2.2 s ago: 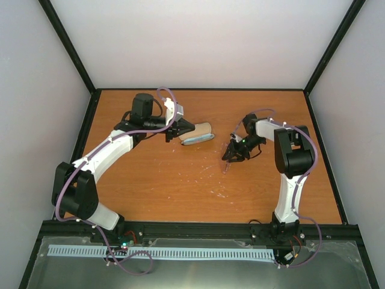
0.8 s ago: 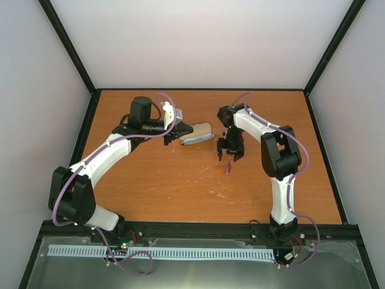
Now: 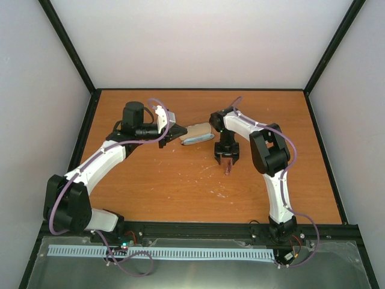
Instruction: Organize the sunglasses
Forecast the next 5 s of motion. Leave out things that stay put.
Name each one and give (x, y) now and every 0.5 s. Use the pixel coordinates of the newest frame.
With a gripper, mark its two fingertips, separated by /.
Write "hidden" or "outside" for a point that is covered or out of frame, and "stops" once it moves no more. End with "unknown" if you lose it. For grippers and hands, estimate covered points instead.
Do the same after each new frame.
pink sunglasses: (227, 164) (229, 163) (229, 163) (223, 150) (221, 141) (218, 132) (215, 127) (210, 131) (205, 138) (205, 141) (207, 140)
plaid glasses case: (196, 134) (196, 134) (196, 134) (196, 134) (196, 134) (197, 134) (200, 139) (202, 139) stops
robot's left gripper: (186, 130)/(187, 132) (186, 130)/(187, 132) (186, 130)/(187, 132) (182, 116)/(182, 117) (181, 110)/(182, 111) (182, 125)/(183, 126) (189, 137)/(190, 138) (190, 135)/(191, 136) stops
robot's right gripper: (220, 164)/(233, 165) (226, 164)/(232, 163) (228, 163)/(231, 163) (220, 149)/(223, 150) (217, 140)/(219, 141) (215, 131)/(217, 132) (212, 126)/(214, 127) (207, 131)/(209, 131) (201, 140)/(203, 141) (201, 143)/(205, 144) (203, 142)/(209, 143)

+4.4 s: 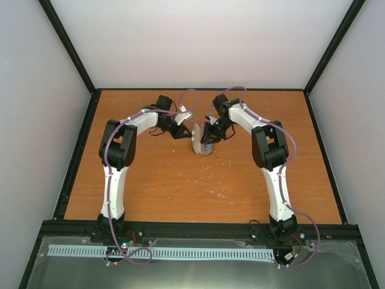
robot's right gripper: (201, 143)/(204, 144) (203, 143)/(208, 144) (204, 141)/(212, 142) (207, 140)/(212, 141) (209, 140)/(212, 141) (209, 141)/(209, 141) (210, 141)/(210, 141) (208, 142)/(208, 143) (210, 144)/(215, 146) (211, 138)/(217, 139) (213, 139)/(214, 140)

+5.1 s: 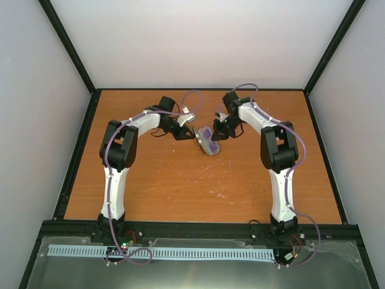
robot's right gripper: (212, 140)/(213, 140) (211, 147)/(212, 147) (209, 145)/(211, 146) (207, 144)/(210, 145) (210, 141)/(215, 142) (211, 126)/(213, 127) (203, 132)/(204, 132) (203, 139)/(203, 140) (201, 137)/(203, 137) (204, 127)/(205, 127) (205, 139)/(206, 139)

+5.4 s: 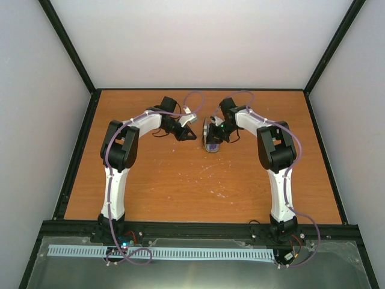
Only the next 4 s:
robot's left gripper: (196, 138)/(196, 139) (197, 134)/(198, 135) (199, 134)/(200, 135) (200, 134)/(201, 135) (201, 134)/(201, 135) (206, 137)/(207, 138) (207, 138)/(207, 138) (201, 122)/(206, 132) (177, 117)/(188, 127)
robot's right gripper: (205, 142)/(206, 143) (210, 123)/(210, 123) (226, 141)/(227, 142) (218, 139)/(219, 139) (218, 137)/(218, 137) (211, 136)/(211, 137) (211, 138)/(212, 138) (221, 140)/(226, 141) (245, 138)/(253, 141)

